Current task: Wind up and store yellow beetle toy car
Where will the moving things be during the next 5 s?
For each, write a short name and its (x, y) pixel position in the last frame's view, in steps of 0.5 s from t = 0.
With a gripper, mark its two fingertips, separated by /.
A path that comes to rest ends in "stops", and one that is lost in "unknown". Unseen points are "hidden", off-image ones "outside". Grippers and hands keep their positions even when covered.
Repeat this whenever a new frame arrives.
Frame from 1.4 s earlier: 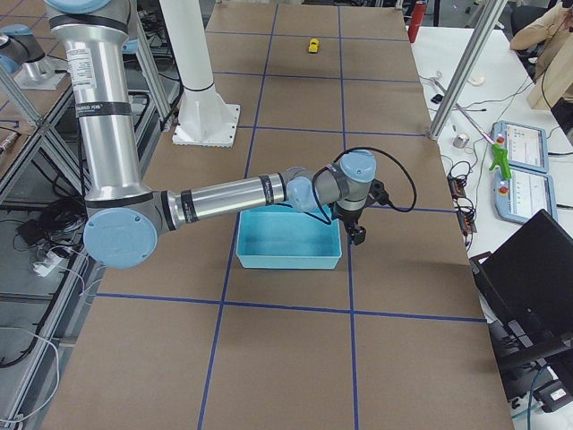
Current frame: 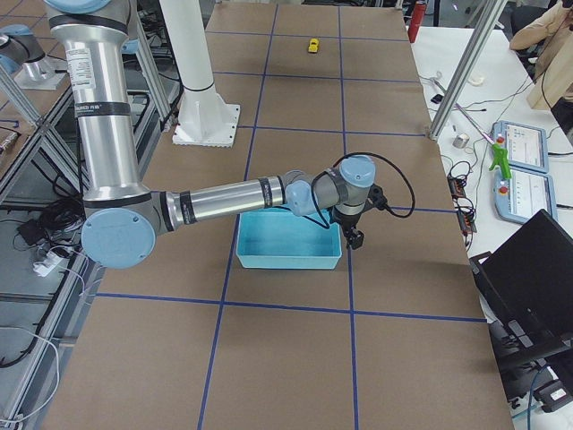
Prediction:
robot's left gripper: outside outside outside outside outside outside (324, 8)/(309, 11) (327, 18)/(310, 18) (326, 27)/(310, 26) (316, 34)/(301, 31) (318, 38)/(302, 35)

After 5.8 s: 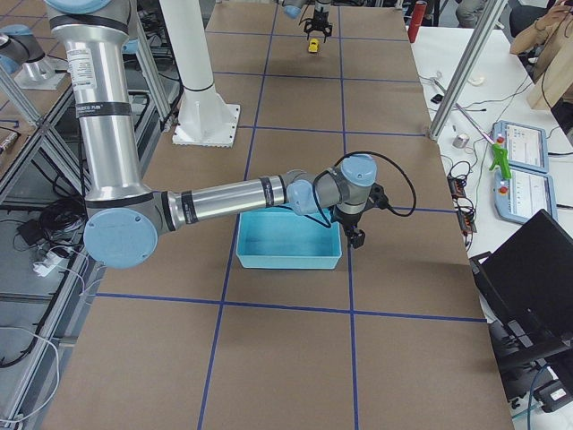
robot's right gripper: (334, 223)/(350, 246) (334, 223)/(349, 245) (334, 221)/(349, 244) (330, 228)/(345, 251) (330, 232)/(344, 255) (331, 234)/(345, 257) (331, 235)/(345, 259) (330, 237)/(344, 260) (331, 237)/(345, 260) stops

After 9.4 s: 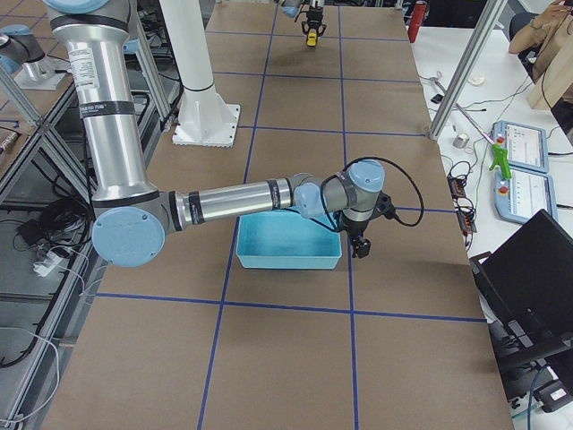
yellow beetle toy car: (312, 39) (312, 38) (312, 37) (312, 36) (312, 35) (311, 34) (311, 34) (311, 33) (307, 48) (302, 71) (297, 94)

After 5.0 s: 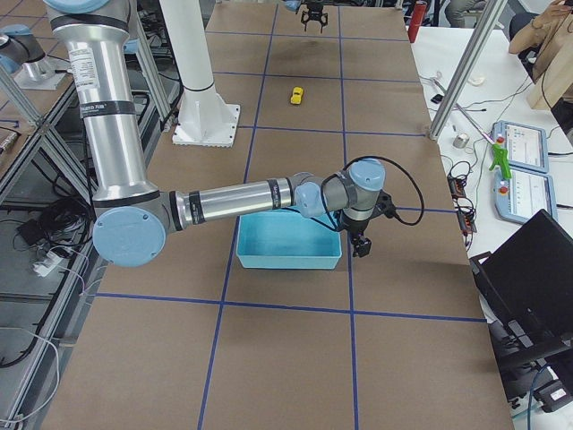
yellow beetle toy car: (296, 96) (294, 106) (292, 116) (292, 116) (292, 116) hidden hidden (292, 116) stops
robot's left gripper: (318, 33)/(304, 31) (320, 32)/(305, 30) (324, 29)/(309, 29) (328, 25)/(315, 27) (331, 18)/(319, 22) (328, 4)/(319, 9) outside/(321, 2) outside outside stops
robot's right gripper: (340, 232)/(355, 255) (340, 231)/(355, 254) (341, 227)/(356, 249) (344, 206)/(361, 226) (342, 175)/(362, 191) (330, 152)/(351, 163) (312, 131)/(334, 139) (302, 115)/(323, 120) (283, 108)/(303, 111) (284, 104)/(303, 107) (286, 110)/(304, 113)

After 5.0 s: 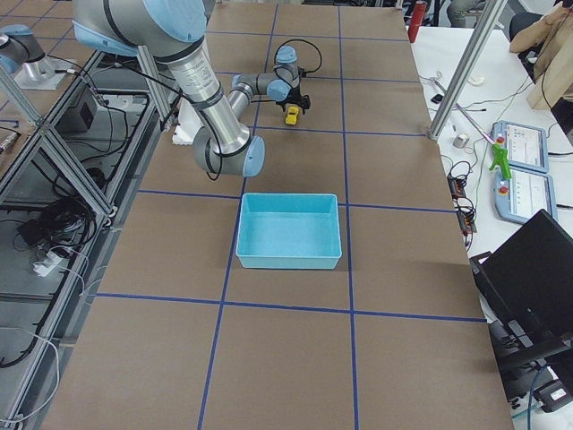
yellow beetle toy car: (292, 116) (292, 116) (292, 116) (294, 115) (299, 118) (297, 153) (295, 190) (292, 220) (291, 225) (288, 231) (286, 236)
robot's right gripper: (286, 110)/(304, 113) (285, 112)/(303, 114) (289, 113)/(299, 114) (289, 106)/(297, 108) (296, 116)/(305, 118) (313, 145)/(323, 148) (309, 185)/(321, 187) (286, 221)/(299, 223) (286, 225)/(299, 226) (283, 225)/(295, 226) (280, 227)/(294, 228)

